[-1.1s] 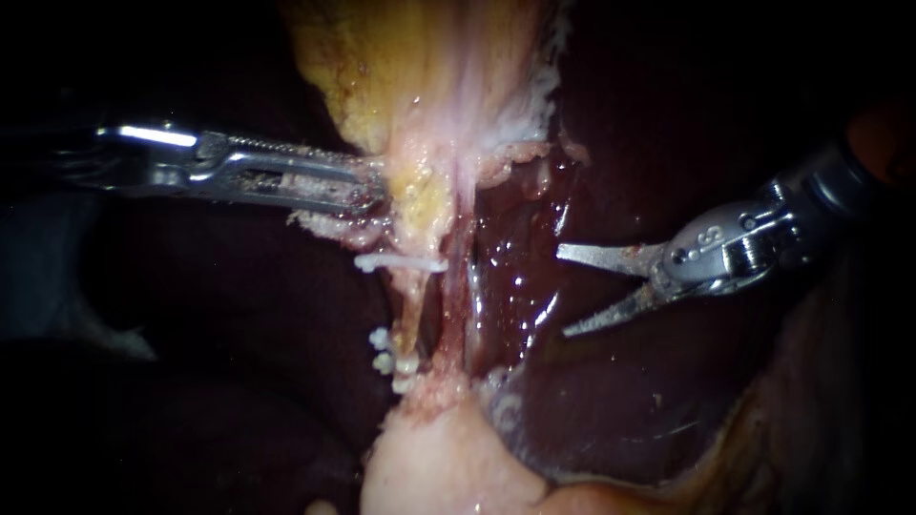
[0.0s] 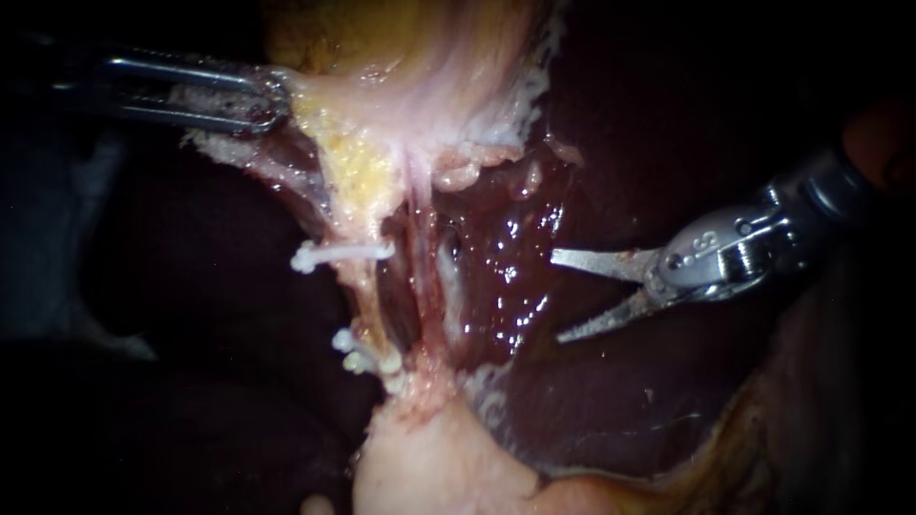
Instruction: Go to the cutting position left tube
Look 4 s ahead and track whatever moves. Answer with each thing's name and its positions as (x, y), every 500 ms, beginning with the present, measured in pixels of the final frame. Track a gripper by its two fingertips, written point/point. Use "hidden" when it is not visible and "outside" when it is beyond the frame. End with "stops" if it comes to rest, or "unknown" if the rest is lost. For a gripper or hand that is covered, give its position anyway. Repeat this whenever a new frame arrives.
pale tube with white clips: (364, 283) (364, 284) (365, 284) (365, 285) (364, 285) (362, 286) (358, 289) (353, 297) (348, 305)
right gripper (scissors): (552, 256)/(557, 339) (487, 274)/(486, 357) (421, 292)/(416, 375) (395, 290)/(384, 370) (374, 292)/(357, 364) (332, 290)/(316, 359) (286, 281)/(280, 352) (270, 291)/(268, 365) (255, 302)/(256, 378)

